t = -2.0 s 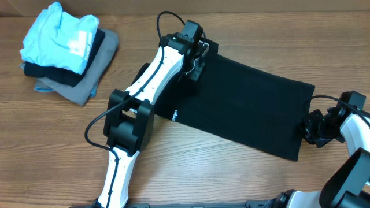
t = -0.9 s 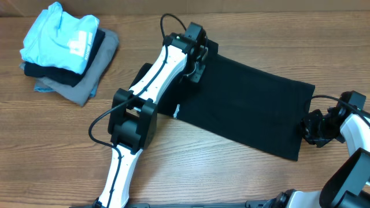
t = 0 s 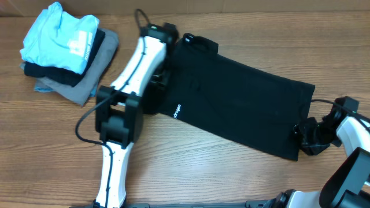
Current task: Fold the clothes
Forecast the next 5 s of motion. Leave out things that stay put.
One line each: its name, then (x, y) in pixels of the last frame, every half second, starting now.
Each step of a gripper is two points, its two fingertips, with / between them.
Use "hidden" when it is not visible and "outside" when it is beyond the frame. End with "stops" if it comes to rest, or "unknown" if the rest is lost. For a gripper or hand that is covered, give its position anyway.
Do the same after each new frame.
black t-shirt: (228, 99) (228, 99) (224, 99) (222, 99) (222, 99) (220, 100) stops
robot's left gripper: (141, 83)/(156, 88) (150, 95)/(150, 95) (140, 94)/(140, 94) (130, 91)/(141, 93) (132, 101)/(140, 103) (129, 100)/(129, 100) (117, 87)/(130, 89) (133, 45)/(151, 48) (165, 70)/(170, 71) (156, 91)/(156, 91) (145, 103)/(145, 103)
robot's right gripper: (290, 133)/(298, 146) (287, 136)/(296, 149) (289, 141)/(289, 142) (287, 139)/(293, 148) (278, 146)/(283, 155) (286, 153)/(286, 154) (288, 153)/(294, 161) (295, 111)/(303, 122) (293, 106)/(300, 116) (277, 136)/(281, 141) (276, 143)/(277, 146)

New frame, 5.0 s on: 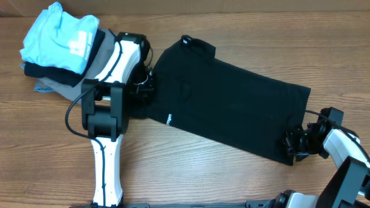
black t-shirt: (220, 103) (209, 117) (206, 119) stops
robot's left gripper: (145, 103)/(145, 103) (134, 122)/(134, 122) (122, 112)/(127, 111) (149, 46)/(172, 48) (159, 55)/(180, 57) (160, 49)/(174, 51) (164, 51)/(170, 52) (166, 54)/(166, 54) (165, 42)/(165, 42) (167, 44)/(167, 44) (168, 45)/(168, 45)
robot's right gripper: (276, 143)/(277, 146) (274, 157)/(276, 161) (290, 129)/(297, 140) (293, 111)/(301, 123) (292, 111)/(300, 123) (293, 112)/(301, 124) (294, 116)/(303, 127) (294, 116)/(303, 127) (302, 100)/(312, 112) (301, 91)/(309, 101) (289, 98)/(293, 103)

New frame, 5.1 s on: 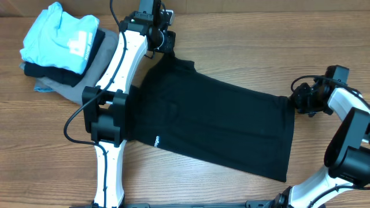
black t-shirt: (206, 119) (206, 119) (203, 123) (200, 127) (198, 131) (196, 132) stops
robot's left gripper: (169, 45)/(169, 45) (157, 45)/(157, 45) (142, 59)/(143, 59) (140, 69)/(140, 69) (126, 99)/(126, 99) (122, 107)/(122, 107) (121, 114)/(129, 114) (146, 100)/(159, 102) (160, 116)/(161, 117) (162, 133)/(162, 133) (156, 134)/(167, 136)
robot's right gripper: (289, 100)/(290, 102) (296, 105)/(296, 105) (298, 114)/(298, 114) (293, 129)/(293, 129) (291, 142)/(292, 143) (287, 149)/(289, 151) (281, 150)/(288, 159) (284, 141)/(292, 152) (284, 140)/(292, 150) (284, 138)/(294, 149) (284, 139)/(295, 151)

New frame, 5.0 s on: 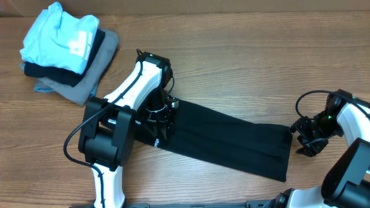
robot's left gripper: (156, 135)/(167, 137) (161, 124)/(172, 126) (163, 121)/(173, 124) (162, 121)/(173, 123) (161, 120)/(174, 123) stops
robot's right gripper: (284, 138)/(296, 152) (280, 144)/(285, 150) (279, 147)/(282, 150) (286, 141)/(286, 141) (276, 146)/(281, 153) (273, 145)/(273, 145) (280, 140)/(285, 146) (280, 147)/(283, 149) (285, 146)/(285, 146) (289, 140)/(289, 140) (283, 138)/(291, 146)

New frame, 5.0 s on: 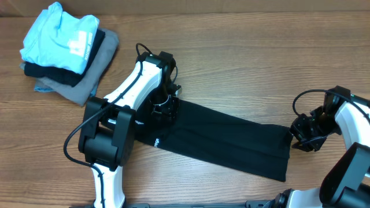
black t-shirt: (195, 133) (195, 133) (195, 133) (195, 133) (195, 133) (195, 133) (195, 133) (186, 130) (172, 125) stops
robot's left gripper: (159, 119)/(172, 122) (159, 118)/(172, 122) (159, 119)/(172, 122) (155, 118)/(167, 121) (150, 118)/(162, 120) (148, 118)/(164, 120) (149, 109)/(166, 112) (142, 111)/(143, 111) (124, 110)/(126, 110) stops
robot's right gripper: (283, 138)/(291, 146) (276, 144)/(280, 149) (278, 149)/(278, 149) (283, 142)/(283, 142) (278, 156)/(278, 156) (276, 154)/(280, 160) (286, 141)/(294, 154) (286, 138)/(296, 153) (261, 139)/(270, 148) (256, 148)/(256, 148) (263, 154)/(265, 156)

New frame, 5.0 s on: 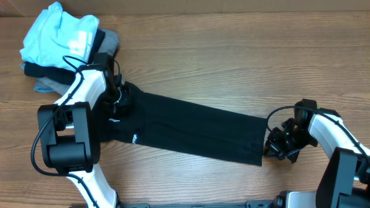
black t-shirt: (172, 125) (172, 125) (172, 125) (172, 126) (171, 127) (170, 128) (167, 128) (166, 128) (167, 127) (179, 126) (207, 123)
robot's left gripper: (124, 111)/(126, 110) (124, 111)/(127, 110) (124, 111)/(127, 110) (124, 111)/(127, 110) (124, 111)/(128, 110) (119, 118)/(133, 115) (112, 84)/(129, 80) (113, 72)/(133, 70) (117, 71)/(136, 69) stops
robot's right gripper: (263, 154)/(265, 156) (255, 141)/(264, 149) (254, 140)/(260, 146) (256, 147)/(256, 147) (259, 145)/(266, 151) (264, 136)/(272, 143) (255, 137)/(263, 145) (255, 138)/(261, 146) (248, 143)/(250, 144) (281, 122)/(281, 122) (283, 106)/(283, 106)

